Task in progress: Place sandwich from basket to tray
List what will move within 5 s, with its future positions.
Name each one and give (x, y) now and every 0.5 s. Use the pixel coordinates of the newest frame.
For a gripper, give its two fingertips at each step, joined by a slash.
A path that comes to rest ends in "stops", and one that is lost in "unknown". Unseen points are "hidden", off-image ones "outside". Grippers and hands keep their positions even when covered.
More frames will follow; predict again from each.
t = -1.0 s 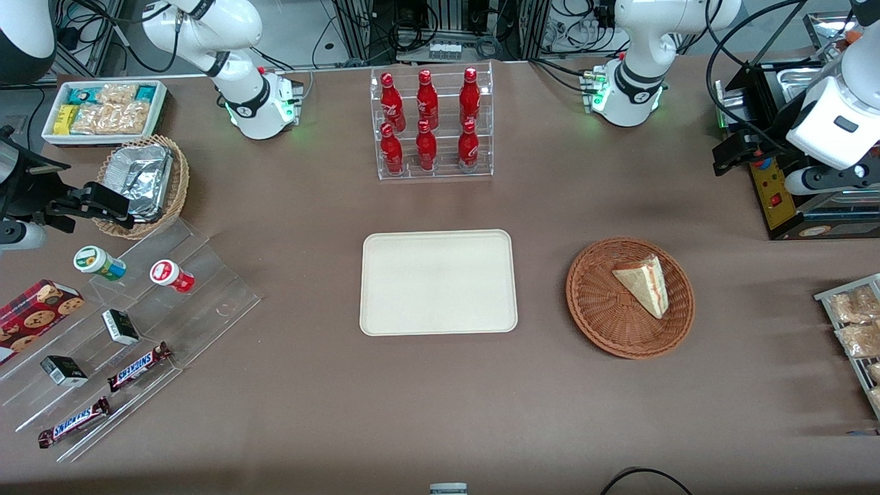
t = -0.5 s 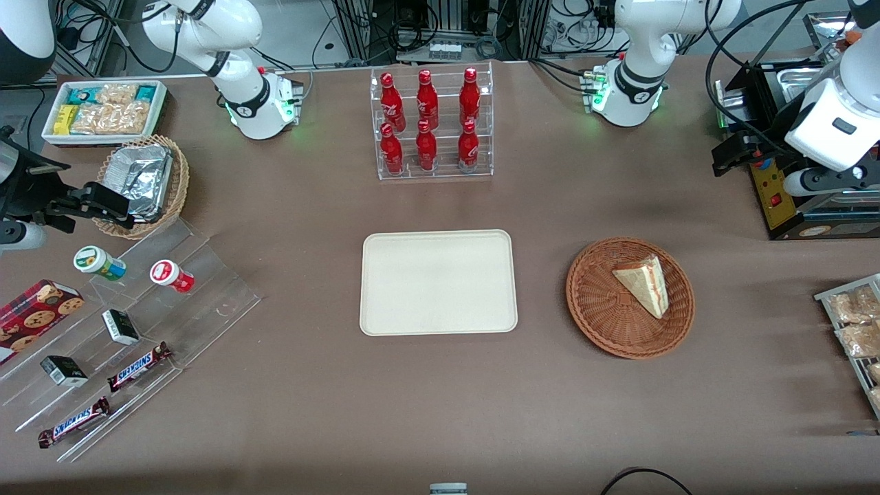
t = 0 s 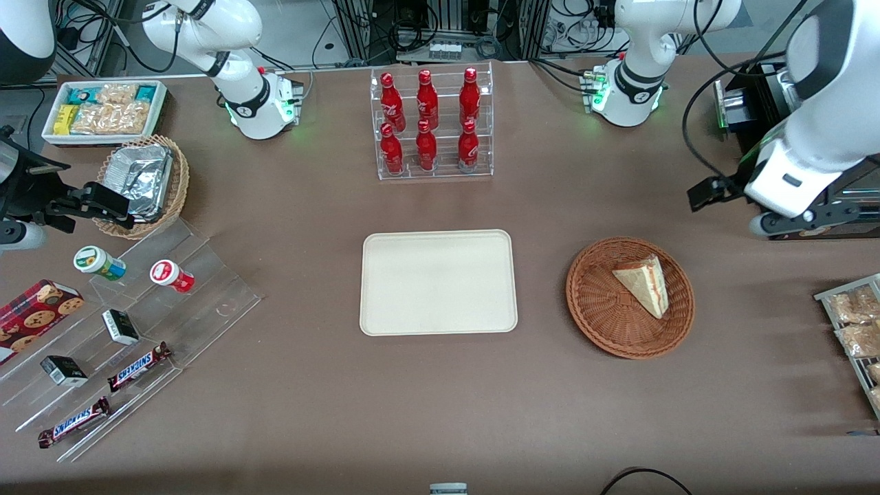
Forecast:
triangular sandwich: (645, 283) (645, 283) (645, 283) (645, 283) (645, 283) (652, 280) (668, 273) (646, 266) (585, 263) (526, 265) (489, 270)
gripper: (695, 207)/(745, 198) (671, 241)/(711, 222) (650, 273)/(682, 252) (640, 285)/(668, 263) (638, 281)/(658, 263) (644, 276)/(650, 270) (667, 266)/(672, 263) (659, 250)/(665, 249) (586, 239)/(593, 238) (521, 243)/(527, 242) (482, 248)/(488, 247)

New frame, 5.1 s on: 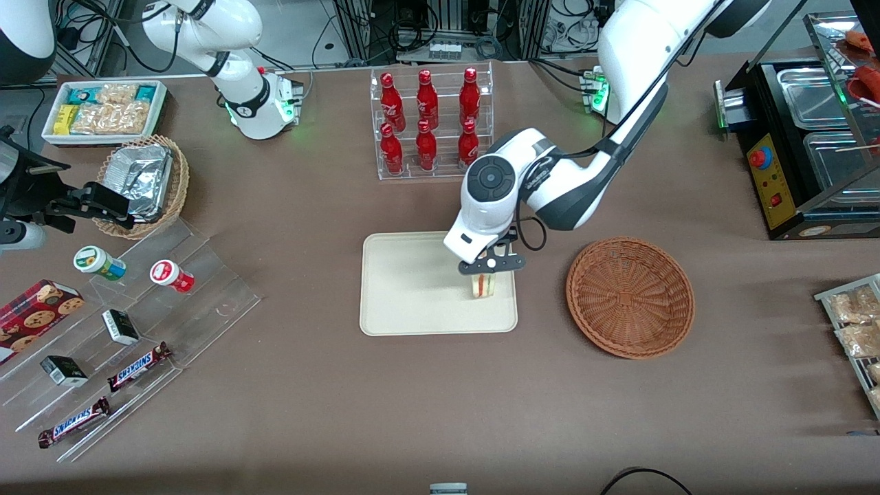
gripper: (481, 250)/(487, 249) (475, 266)/(480, 265) (468, 265)/(473, 264) (464, 266)/(479, 264) (452, 271)/(489, 266) (471, 272)/(511, 263) (514, 264)/(556, 247) (562, 256)/(608, 235) (654, 228)/(707, 213) (706, 194)/(763, 180) (735, 183)/(792, 172)

